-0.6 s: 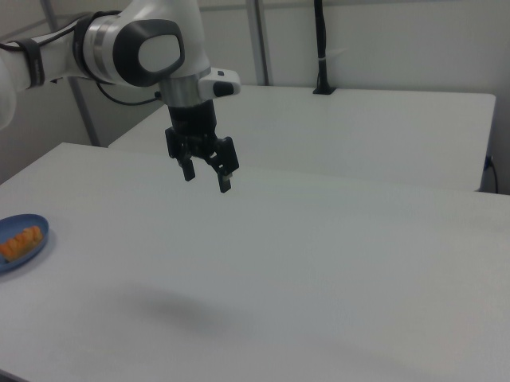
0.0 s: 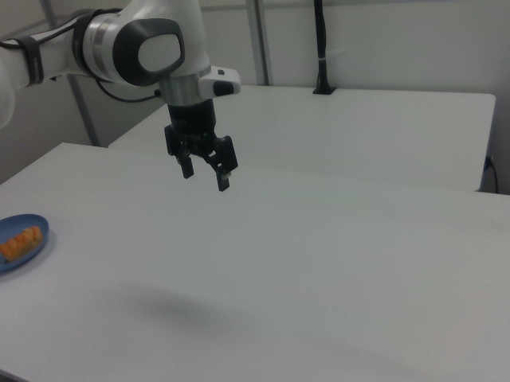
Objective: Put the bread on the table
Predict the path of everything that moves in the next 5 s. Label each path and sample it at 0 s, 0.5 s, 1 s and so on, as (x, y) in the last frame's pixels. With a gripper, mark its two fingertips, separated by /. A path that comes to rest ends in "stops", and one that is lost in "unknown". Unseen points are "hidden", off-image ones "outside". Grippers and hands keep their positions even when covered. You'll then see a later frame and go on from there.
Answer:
golden bread loaf: (21, 243) (21, 243) (21, 243) (20, 243) (18, 243) (22, 239) (70, 215) (119, 190) (208, 205) (326, 251) (372, 266)
gripper: (225, 189)/(192, 177) (147, 158)/(118, 145) (59, 166)/(35, 151) (27, 210)/(8, 198) (29, 236)/(13, 226) (22, 237)/(20, 235) (30, 191)/(29, 190) (94, 162)/(92, 162) (215, 194)/(212, 194) (338, 243)/(335, 243) (392, 262)/(387, 263)

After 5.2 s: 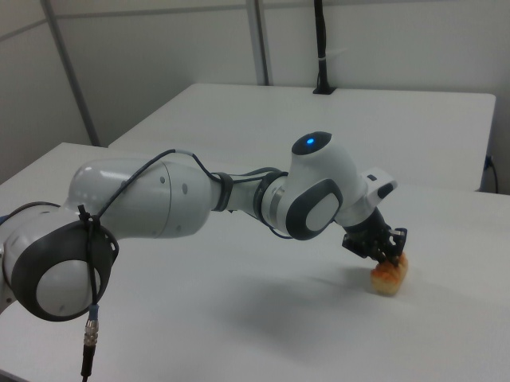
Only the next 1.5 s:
golden bread loaf: (390, 272) (393, 272) (397, 271) (400, 271)
gripper: (397, 265)/(388, 265) (410, 259)/(374, 260) (401, 223)/(363, 219) (269, 199)/(237, 187)

